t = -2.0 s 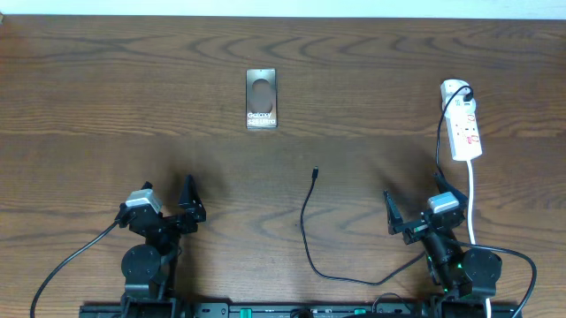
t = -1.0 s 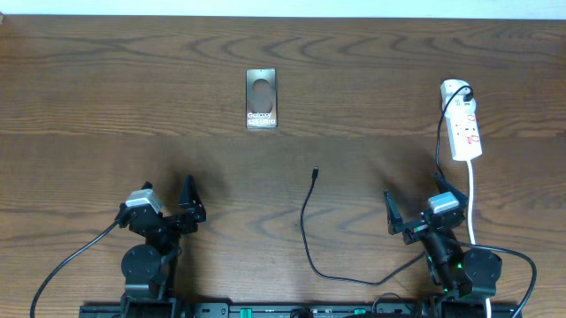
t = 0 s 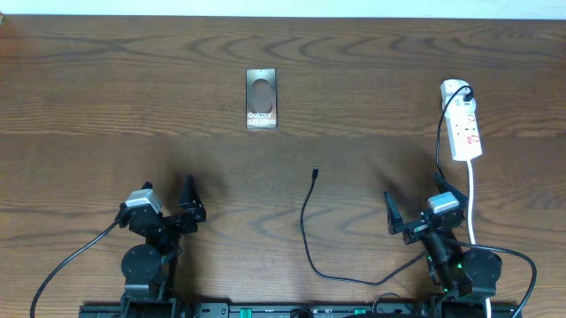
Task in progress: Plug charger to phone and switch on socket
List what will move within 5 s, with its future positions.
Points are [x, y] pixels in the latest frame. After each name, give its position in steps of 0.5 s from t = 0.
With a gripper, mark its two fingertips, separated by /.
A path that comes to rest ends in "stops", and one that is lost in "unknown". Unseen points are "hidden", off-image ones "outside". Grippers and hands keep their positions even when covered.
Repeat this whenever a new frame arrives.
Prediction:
robot's left gripper: [148, 184]/[188, 178] [148, 184]/[188, 178] [148, 184]/[188, 178] [148, 184]/[188, 178] [148, 184]/[188, 178] [149, 187]/[189, 181] [133, 184]/[178, 173] [125, 145]/[176, 134] [169, 129]/[182, 126] [187, 125]/[205, 121] [182, 124]/[221, 115]

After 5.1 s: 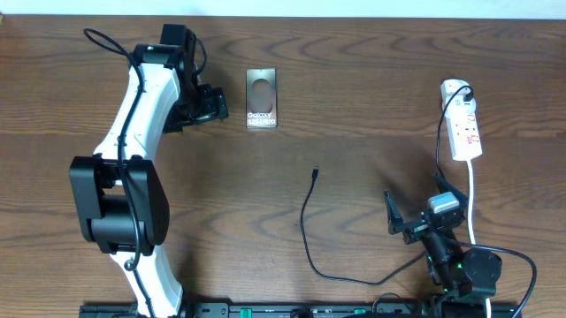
robot's left gripper: [183, 125]/[221, 116] [188, 136]/[215, 129] [189, 137]/[216, 130] [189, 135]/[217, 128] [188, 119]/[223, 110] [187, 121]/[223, 112] [167, 107]/[207, 97] [160, 109]/[203, 98] [158, 110]/[204, 98] [160, 119]/[205, 108] [160, 118]/[205, 107]

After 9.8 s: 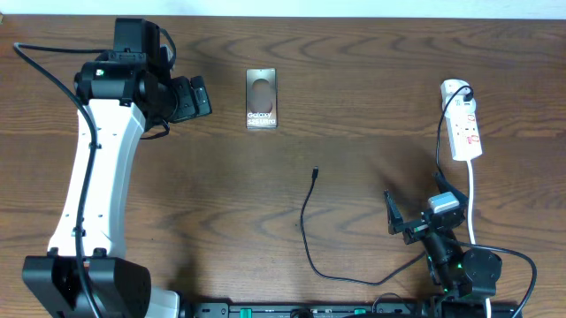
Galaxy smartphone: [262, 98] [262, 98] [262, 98] [262, 98] [262, 98] [262, 98] [262, 98] [258, 96] [254, 93] stops
robot's left gripper: [160, 112]/[206, 101] [160, 112]/[206, 101] [160, 93]/[206, 82] [198, 89]/[200, 88] [240, 104]/[277, 105] [247, 89]/[284, 91] [248, 93]/[283, 95] [251, 105]/[276, 106] [243, 130]/[275, 132] [234, 97]/[269, 98] [234, 65]/[271, 74]
robot's right gripper: [386, 193]/[431, 176] [386, 193]/[431, 176] [385, 193]/[431, 176] [385, 193]/[430, 176] [382, 193]/[427, 174] [394, 156]/[440, 138] [379, 145]/[416, 131] [377, 147]/[413, 133] [377, 145]/[410, 138] stops

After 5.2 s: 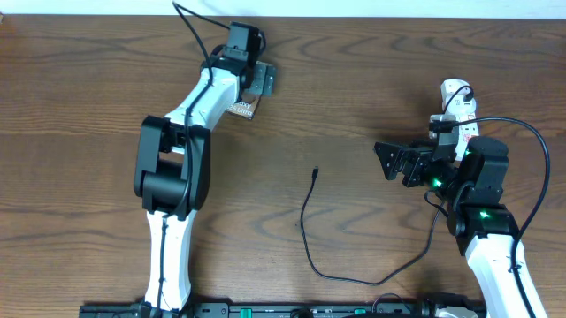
Galaxy smartphone: [251, 90] [253, 100] [255, 142] [254, 143] [254, 144] [262, 140] [273, 138] [286, 142] [291, 144] [297, 162] [297, 162]
robot's left gripper: [230, 73]/[265, 81] [235, 97]/[261, 103] [241, 141]/[274, 144] [236, 143]/[273, 144] [240, 146]/[270, 146] [250, 141]/[281, 139] [261, 141]/[293, 140] [274, 145]/[305, 144] [280, 145]/[312, 144] [280, 144]/[312, 146] [276, 141]/[308, 144]
robot's right gripper: [377, 145]/[409, 143] [377, 145]/[410, 143] [377, 146]/[409, 144] [375, 148]/[406, 149] [367, 160]/[397, 162] [332, 163]/[357, 165] [296, 158]/[315, 159] [298, 151]/[312, 155] [294, 152]/[306, 156] [293, 157]/[305, 161] [298, 163]/[315, 167]

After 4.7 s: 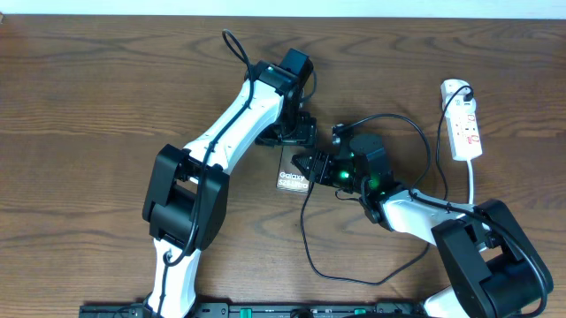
Galaxy smartphone: [297, 162] [297, 162] [297, 162] [297, 162] [288, 160] [265, 143] [271, 138] [290, 143] [294, 143] [293, 142] [297, 121]
robot's left gripper: [277, 143]/[309, 146] [276, 137]/[308, 140] [274, 144]/[311, 148] [283, 155]/[319, 161] [280, 156]/[306, 161] [244, 146]/[272, 147] [255, 132]/[285, 131] [279, 141]/[309, 143] [281, 143]/[311, 144] [286, 143]/[315, 144] [266, 108]/[294, 100]
robot's right gripper: [293, 159]/[307, 163] [313, 160]/[332, 165] [322, 158]/[347, 162] [326, 158]/[356, 164] [329, 159]/[360, 165] [327, 161]/[359, 167] [289, 161]/[314, 157] [283, 165]/[303, 161] [289, 162]/[294, 162] [300, 154]/[300, 154] [315, 125]/[315, 125]

